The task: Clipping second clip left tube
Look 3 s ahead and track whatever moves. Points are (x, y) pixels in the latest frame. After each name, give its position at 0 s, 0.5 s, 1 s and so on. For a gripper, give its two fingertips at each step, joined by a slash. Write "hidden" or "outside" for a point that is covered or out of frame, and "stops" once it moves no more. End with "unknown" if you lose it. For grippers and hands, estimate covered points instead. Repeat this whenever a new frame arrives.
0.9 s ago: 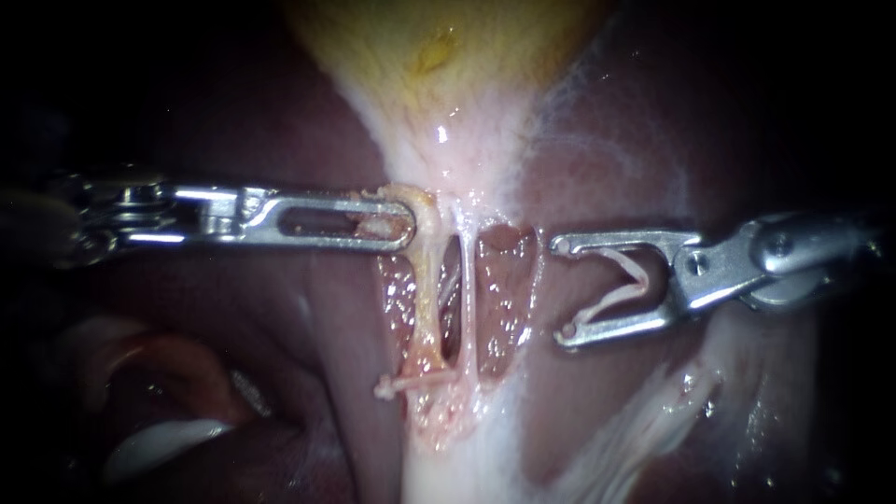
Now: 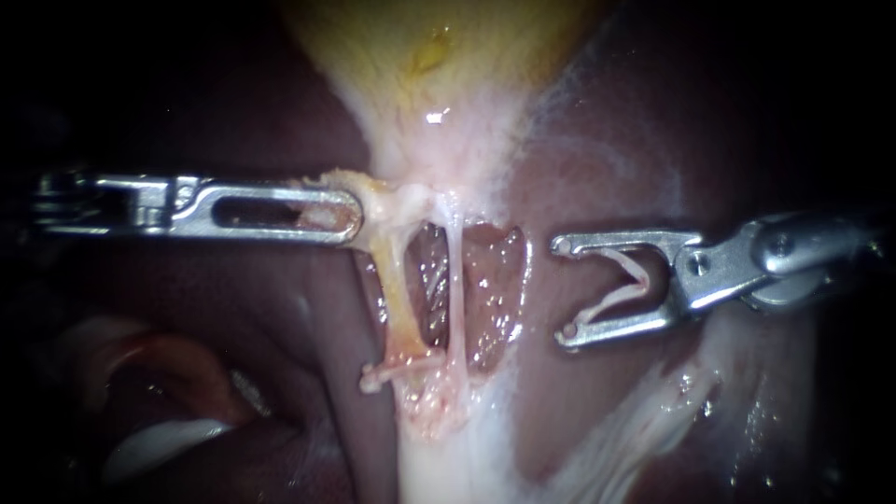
white surgical clip: (610, 288) (564, 300) (484, 325) (448, 340) (412, 352) (396, 355) (387, 356)
right gripper: (554, 244)/(559, 337) (508, 256)/(512, 349) (438, 284)/(435, 372) (402, 304)/(401, 388) (366, 320)/(368, 399) (350, 330)/(354, 398) (343, 344)/(342, 381)

